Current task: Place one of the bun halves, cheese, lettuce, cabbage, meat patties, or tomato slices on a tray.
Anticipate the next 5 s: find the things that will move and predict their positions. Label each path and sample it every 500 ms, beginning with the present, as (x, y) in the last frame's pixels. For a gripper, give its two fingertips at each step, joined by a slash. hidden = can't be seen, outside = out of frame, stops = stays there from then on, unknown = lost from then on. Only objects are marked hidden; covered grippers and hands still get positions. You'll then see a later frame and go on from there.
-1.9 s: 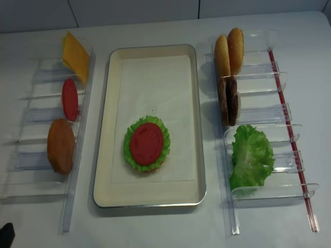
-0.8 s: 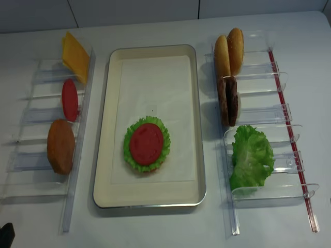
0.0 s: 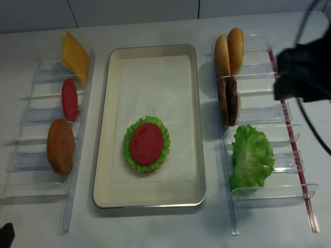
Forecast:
brown meat patty: (223, 101) (223, 101) (223, 101) (223, 101) (223, 101) (223, 101) (224, 100) (217, 96) (175, 90) (124, 93) (137, 113)
right gripper: (278, 98)/(304, 101) (227, 86)/(249, 89) (207, 91)/(230, 92) (207, 94)/(231, 96) (208, 101)/(229, 102) (215, 104)/(228, 104) (218, 103)/(228, 103) (213, 95)/(221, 95) (175, 89)/(177, 86) (130, 96)/(126, 89) (142, 116)/(138, 110)

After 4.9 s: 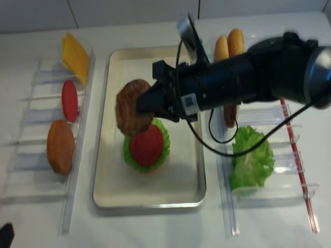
brown meat patty: (135, 107) (141, 130) (144, 139) (145, 141) stops
right gripper: (141, 111)/(137, 105) (146, 132)/(142, 125) (148, 141)/(144, 134) (152, 145)/(143, 134) (157, 141)/(147, 127) (161, 141)/(152, 126) (167, 131)/(156, 118) (176, 120)/(166, 109) (219, 108)/(222, 101) (264, 117)/(272, 120) (288, 132)/(296, 144)

